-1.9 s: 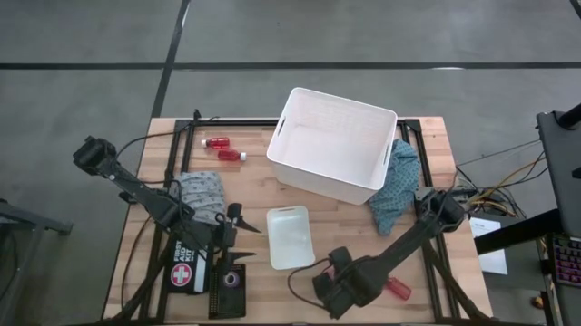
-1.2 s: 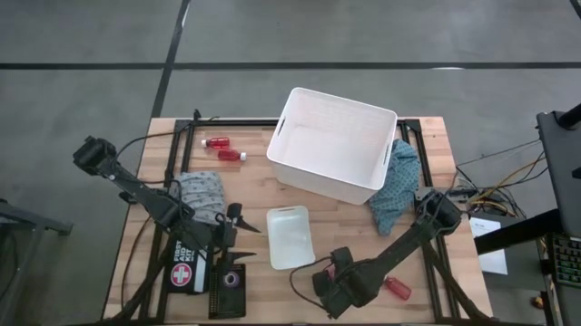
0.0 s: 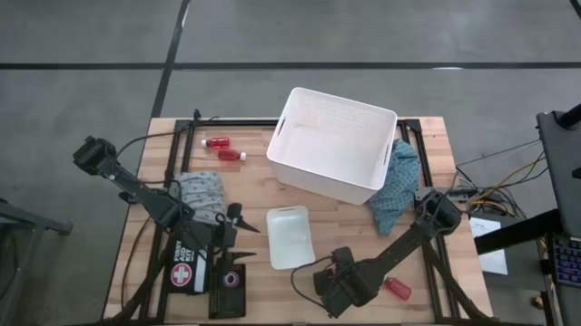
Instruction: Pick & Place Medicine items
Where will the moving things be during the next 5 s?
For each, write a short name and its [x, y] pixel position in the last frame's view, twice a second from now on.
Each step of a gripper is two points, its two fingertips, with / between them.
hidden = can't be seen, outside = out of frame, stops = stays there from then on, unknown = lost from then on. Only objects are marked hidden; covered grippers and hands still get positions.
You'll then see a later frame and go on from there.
pink tape roll: [334, 273] [333, 272] [328, 269] [304, 273] [286, 281] [277, 293] hidden hidden hidden hidden hidden
robot's right gripper: [330, 275]/[344, 271] [331, 274]/[343, 271] [324, 270]/[335, 261] [300, 280]/[307, 267] [285, 287]/[289, 272] [273, 303]/[278, 288] [270, 303]/[277, 289] [273, 304]/[281, 292] [274, 306]/[284, 291] [270, 307]/[282, 287] [269, 311]/[277, 285]

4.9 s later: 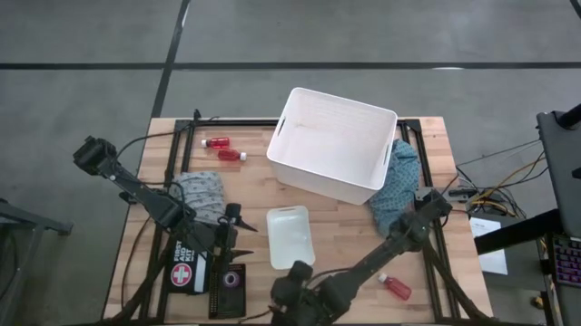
robot's left gripper: [257, 231]/[253, 252] [257, 231]/[253, 252] [257, 231]/[253, 252] [257, 231]/[253, 252] [257, 231]/[253, 251] [257, 231]/[252, 251] [257, 231]/[252, 251] [256, 232]/[253, 253] [250, 262]/[243, 284] [264, 290]/[256, 311] [270, 289]/[264, 310]
robot's right gripper: [269, 307]/[279, 283] [263, 319]/[265, 291] [257, 318]/[256, 290] [263, 306]/[261, 279] [300, 276]/[297, 251] [319, 262]/[315, 237] stops

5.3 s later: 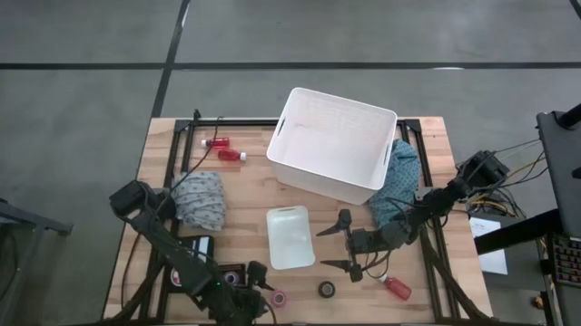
robot's left gripper: [275, 291]/[268, 311] [281, 290]/[276, 309] [281, 288]/[279, 307] stops

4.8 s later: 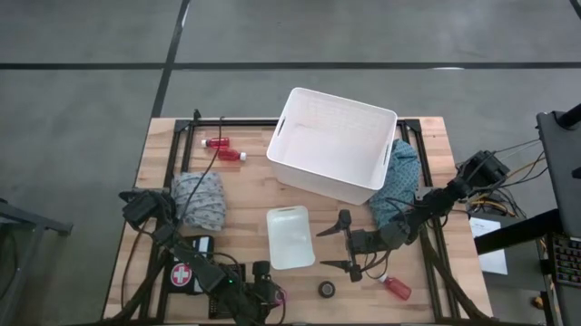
pink tape roll: [279, 297] [263, 292] [247, 286] [241, 288] [236, 289] [231, 291] [231, 291] [231, 293] [230, 296] hidden [229, 296]
robot's left gripper: [281, 290]/[280, 305] [275, 284]/[274, 300] [248, 279]/[250, 295] [230, 281]/[233, 296] [230, 285]/[234, 299] [230, 283]/[234, 298] [230, 283]/[234, 298] [229, 282]/[235, 301] [228, 279]/[233, 299] [242, 265]/[247, 285] [272, 242]/[276, 261]

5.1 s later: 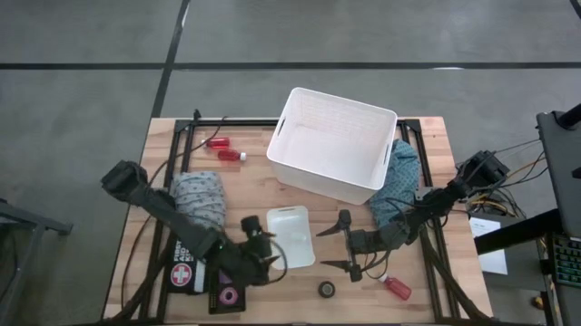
robot's left gripper: [277, 235]/[280, 255] [281, 234]/[285, 253] [270, 229]/[269, 249] [257, 221]/[255, 240] stops
robot's right gripper: [320, 261]/[316, 236] [320, 261]/[316, 236] [320, 261]/[316, 236] [320, 261]/[316, 237] [320, 261]/[316, 237] [320, 261]/[316, 236] [318, 252]/[317, 228] [307, 249]/[310, 225] [314, 265]/[324, 245] [323, 293]/[338, 276] [323, 296]/[339, 281]

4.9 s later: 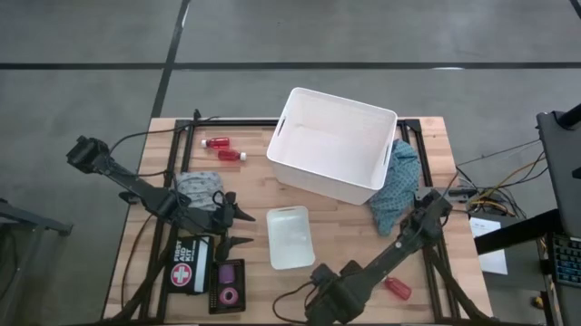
black tape roll: hidden hidden hidden hidden hidden hidden hidden hidden [292, 286] [272, 288] [255, 289]
robot's right gripper: [324, 297]/[340, 281] [319, 296]/[334, 281] [317, 297]/[333, 282] [321, 296]/[336, 282] [319, 296]/[334, 282] [321, 294]/[330, 285] [319, 296]/[327, 287] [314, 296]/[322, 286] [291, 293]/[296, 279] [272, 291]/[276, 277] [252, 295]/[254, 281]

